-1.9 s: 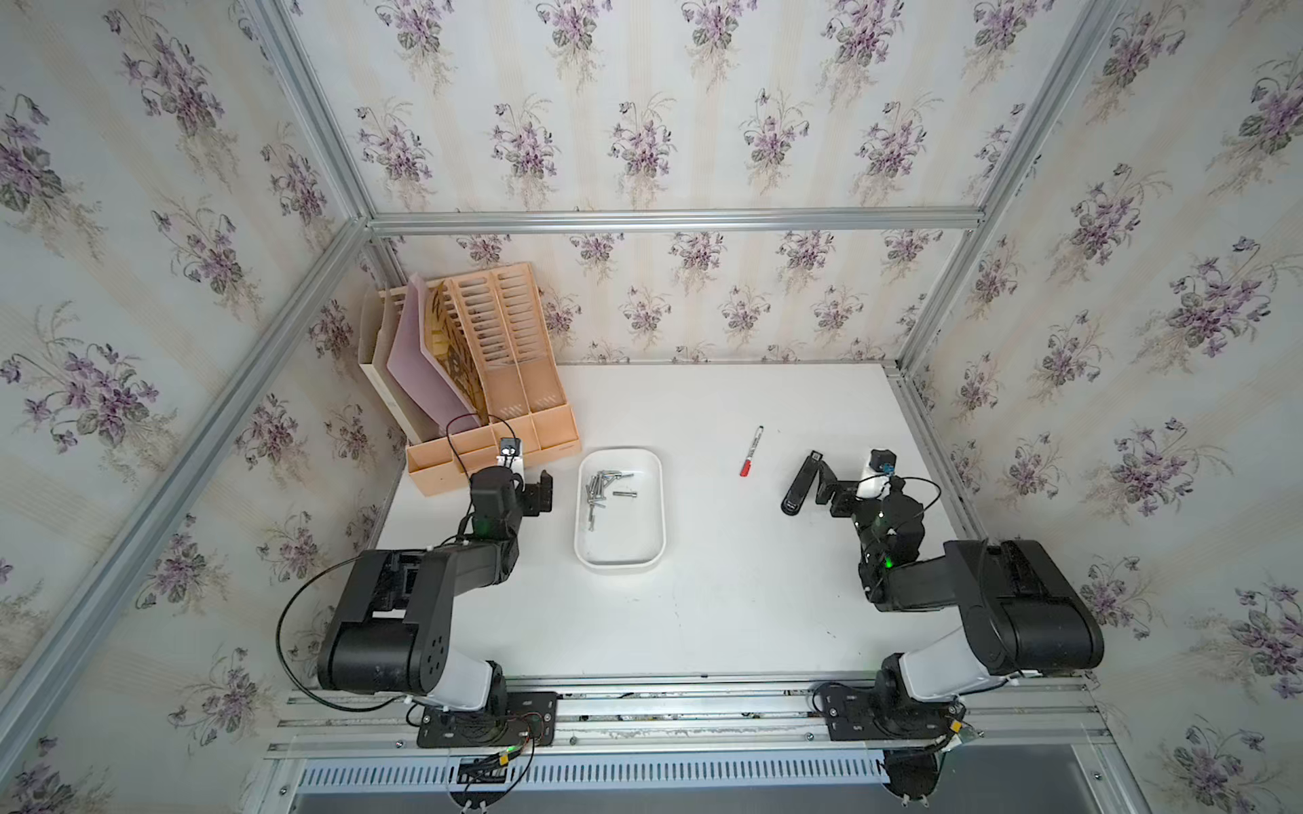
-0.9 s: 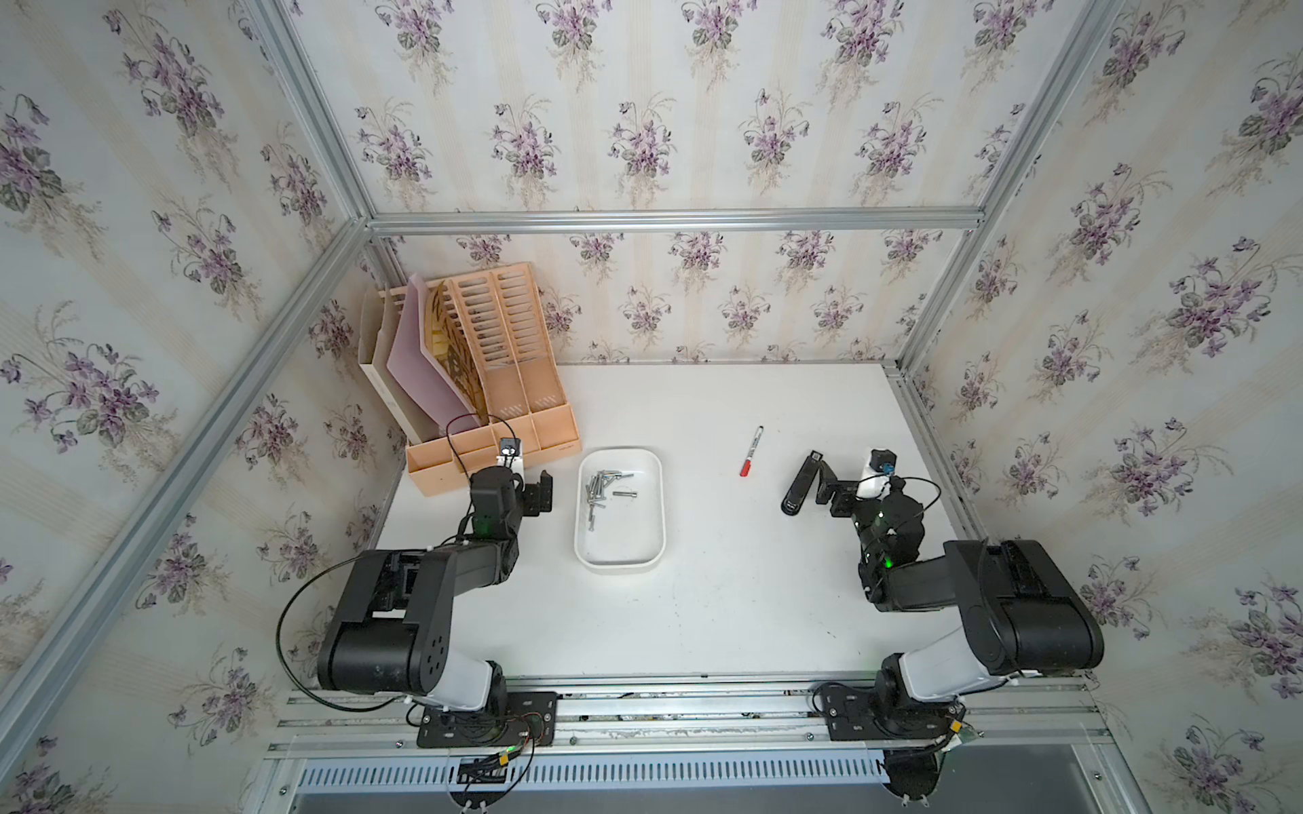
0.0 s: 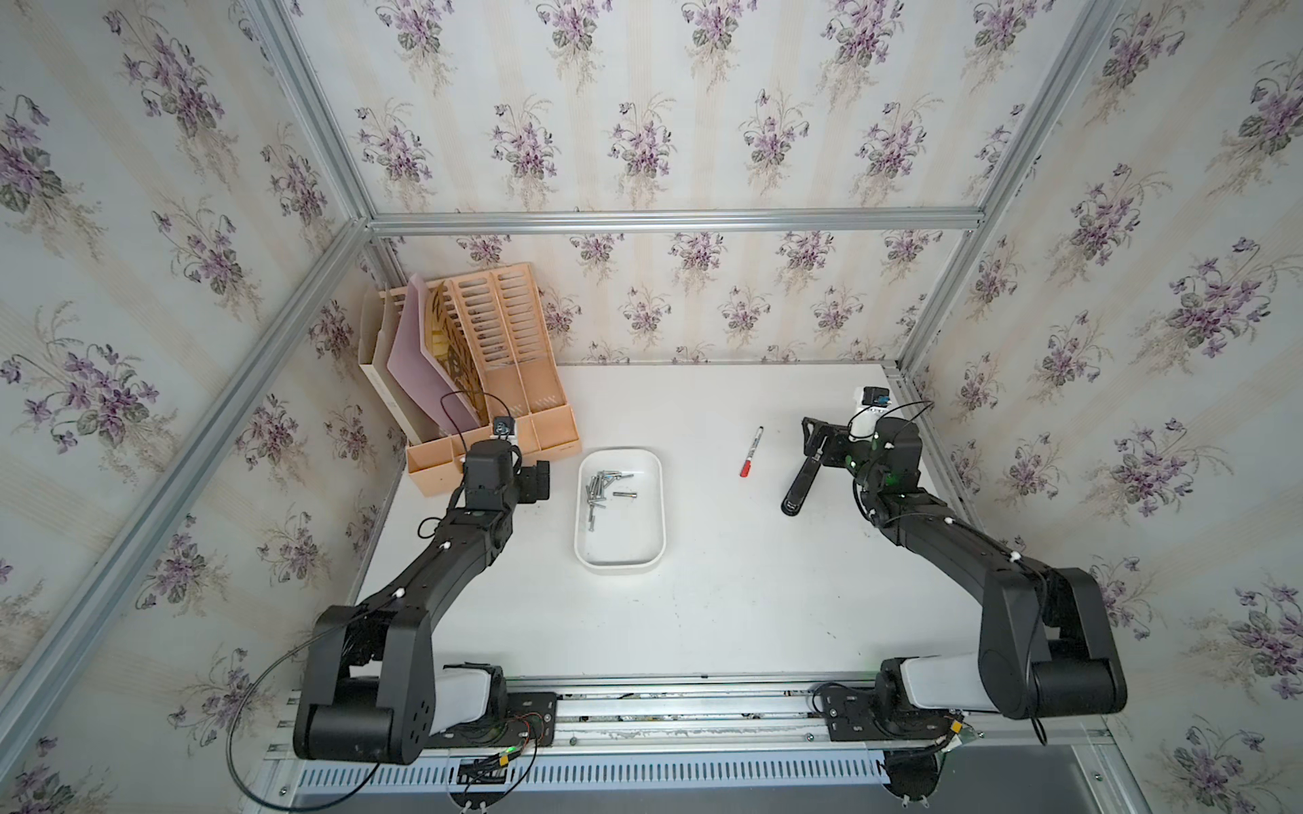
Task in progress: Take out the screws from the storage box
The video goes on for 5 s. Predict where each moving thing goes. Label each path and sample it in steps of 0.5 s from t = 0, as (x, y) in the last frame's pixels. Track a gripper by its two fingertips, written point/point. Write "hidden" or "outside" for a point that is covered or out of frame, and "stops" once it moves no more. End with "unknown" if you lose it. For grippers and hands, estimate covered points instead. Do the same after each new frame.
white storage box: (619, 507) (619, 507) (619, 507) (619, 507) (619, 507) (619, 507) (619, 516) (625, 521) (654, 539) (693, 561) (705, 578)
silver screw: (603, 482) (603, 482) (603, 482) (603, 482) (603, 482) (602, 483) (597, 495) (599, 502) (629, 519) (667, 537) (675, 548)
silver screw: (597, 490) (597, 490) (597, 490) (597, 490) (597, 490) (596, 491) (593, 504) (596, 512) (625, 527) (663, 544) (672, 556)
silver screw: (592, 495) (592, 495) (592, 495) (592, 495) (592, 495) (592, 495) (588, 507) (592, 514) (620, 529) (657, 546) (666, 558)
robot's left gripper: (488, 463)/(539, 463) (470, 462)/(525, 456) (432, 446)/(489, 422) (436, 528)/(497, 500) (488, 522)/(540, 500) (498, 520)/(555, 513) (506, 536)/(564, 542) (512, 538)/(568, 548) (517, 536)/(572, 545) stops
robot's right gripper: (805, 419)/(849, 425) (817, 411)/(862, 422) (795, 409)/(832, 420) (685, 501)/(721, 496) (655, 536)/(686, 529) (657, 536)/(674, 532) (658, 535)/(663, 534) (670, 532)/(674, 532) (693, 546)/(696, 546) (739, 567)/(742, 568) (753, 610)/(756, 610)

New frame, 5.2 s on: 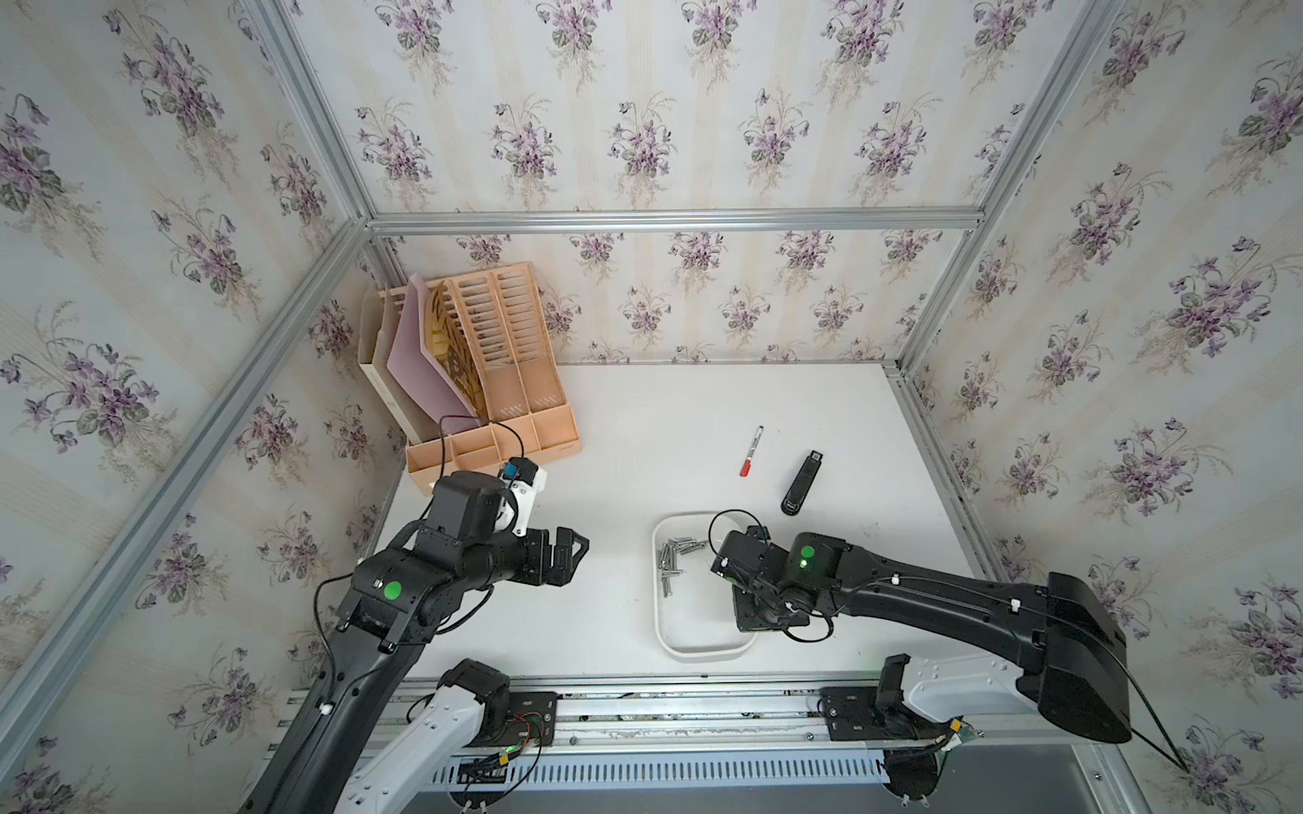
robot's right gripper: (752, 617)/(756, 617) (739, 613)/(743, 613) (725, 626)/(744, 625) (678, 538)/(708, 530) (676, 541)/(697, 534) (670, 564)/(695, 553) (677, 559)/(691, 553) (672, 559)/(697, 547) (659, 553)/(677, 544) (669, 563)/(691, 552) (682, 559)/(684, 558)

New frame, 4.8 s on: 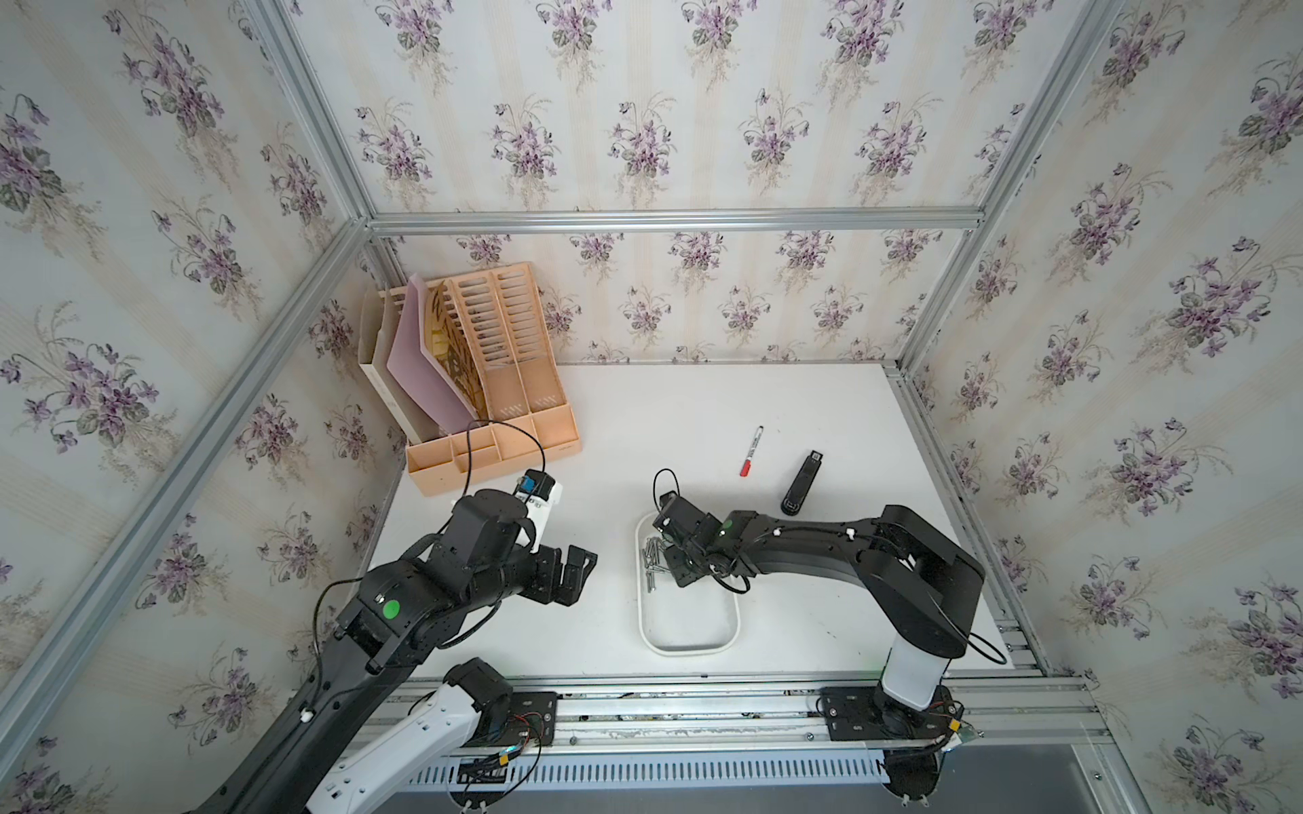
robot's left gripper: (540, 543)/(595, 560) (540, 543)/(595, 560) (540, 543)/(595, 560) (539, 545)/(593, 562) (558, 536)/(607, 562) (527, 539)/(580, 562) (534, 530)/(588, 553) (543, 516)/(597, 537) (523, 531)/(579, 553) stops
robot's right gripper: (674, 564)/(692, 554) (680, 558)/(682, 558) (702, 527)/(704, 526) (758, 519)/(760, 519) (758, 529)/(760, 529) (754, 526)/(764, 526) (748, 504)/(766, 506) (692, 528)/(711, 522) (671, 556)/(689, 549) (660, 562)/(675, 556) (676, 554)/(677, 554)

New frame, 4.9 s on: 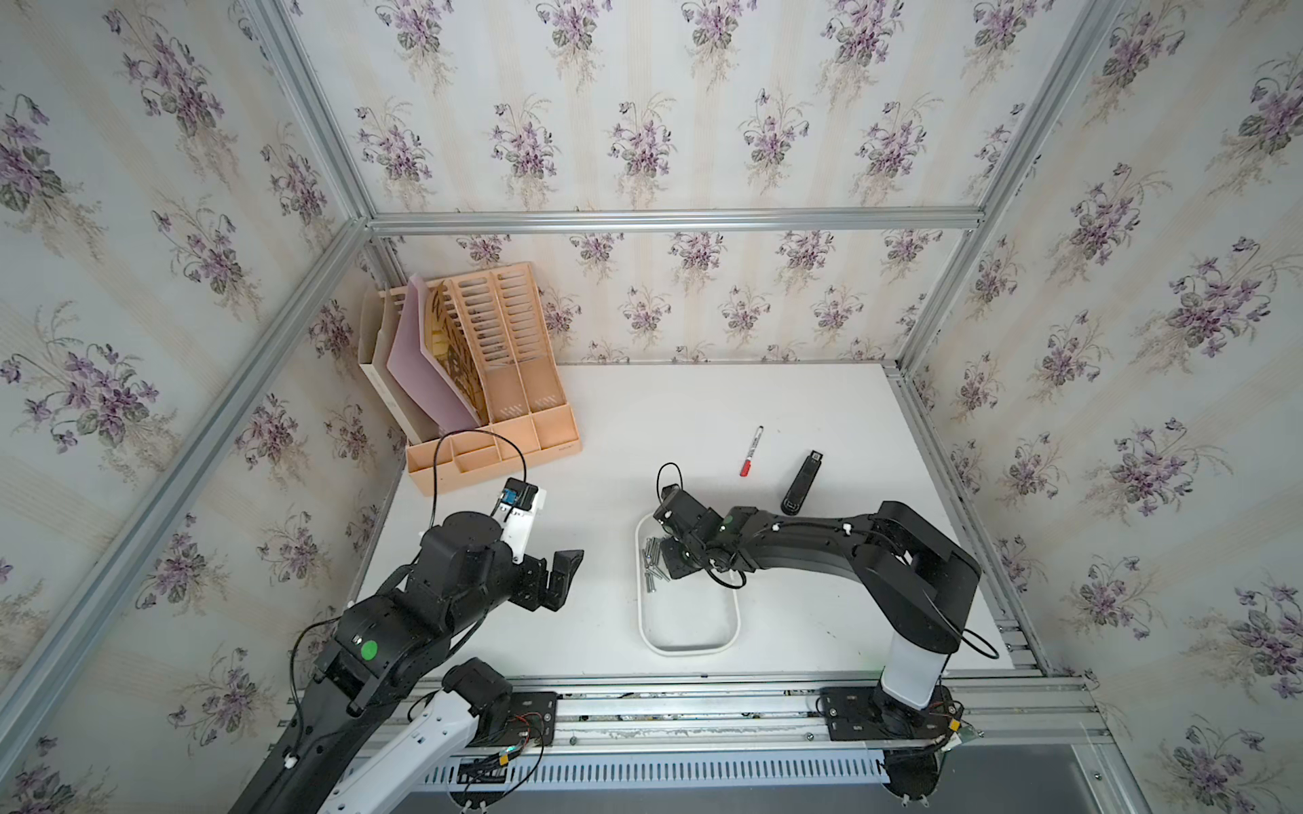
silver screw: (662, 554) hidden hidden hidden (718, 462) (730, 451) (741, 448) stops
robot's left gripper: (527, 533)/(581, 555) (526, 534)/(581, 555) (525, 533)/(580, 555) (534, 534)/(588, 558) (564, 545)/(612, 575) stops
robot's right gripper: (673, 556)/(678, 554) (682, 544)/(684, 543) (740, 510)/(741, 510) (749, 529)/(750, 530) (747, 526)/(755, 528) (731, 513)/(747, 513) (692, 536)/(706, 531) (662, 566)/(674, 558) (658, 568)/(668, 561) stops

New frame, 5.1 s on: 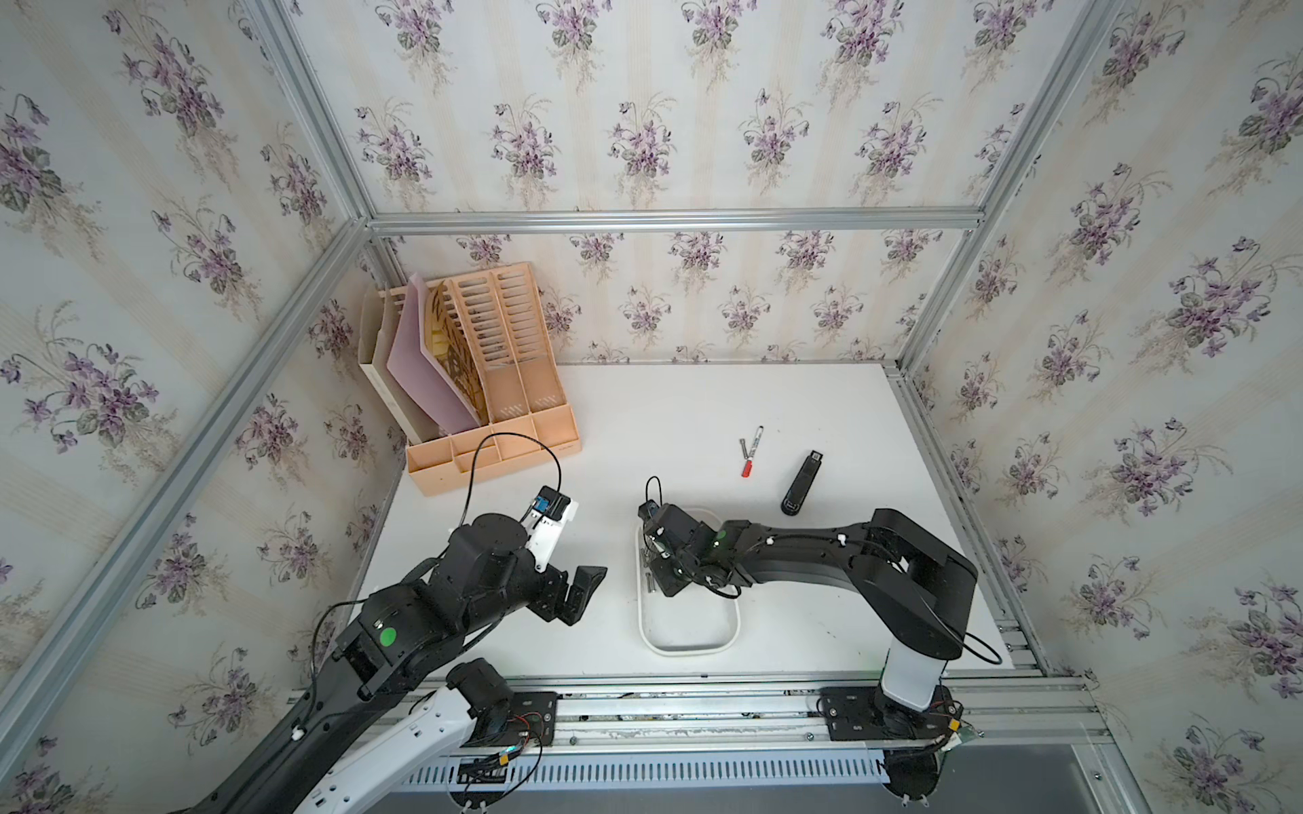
robot's right gripper: (661, 567)/(662, 567) (712, 519)/(713, 519) (769, 516)/(770, 516) (766, 526)/(767, 526) (756, 518)/(767, 521) (694, 532)/(702, 529) (658, 565)/(664, 561) (654, 575)/(660, 570) (651, 572)/(656, 568) (653, 563)/(654, 563) (680, 549)/(681, 548)

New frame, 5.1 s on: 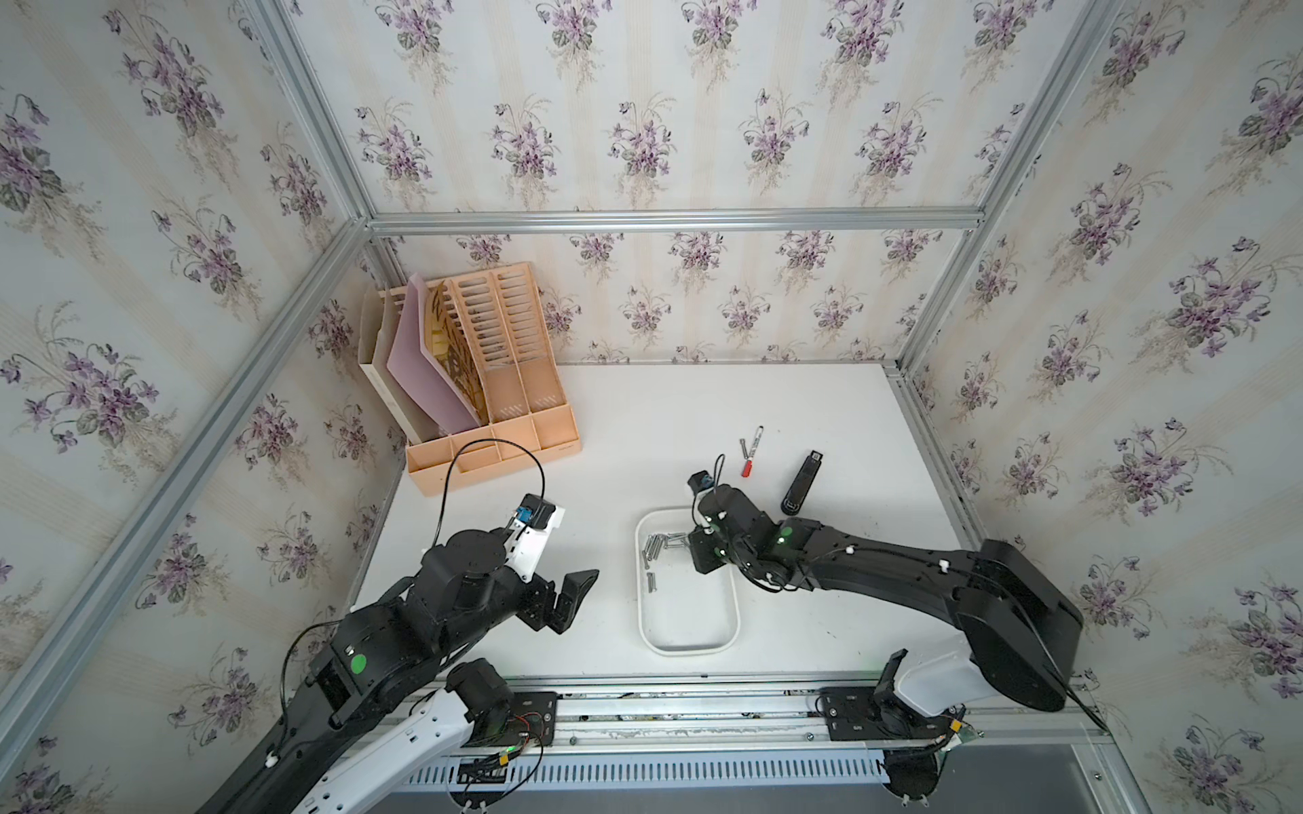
robot's right gripper: (692, 537)/(693, 537) (763, 517)/(764, 517) (744, 524)/(744, 524) (735, 528)/(740, 528) (723, 523)/(730, 523) (676, 544)/(687, 538) (650, 573)/(660, 565) (650, 582)/(660, 574) (655, 572)/(656, 571) (677, 553)/(678, 552) (734, 511)/(735, 511)

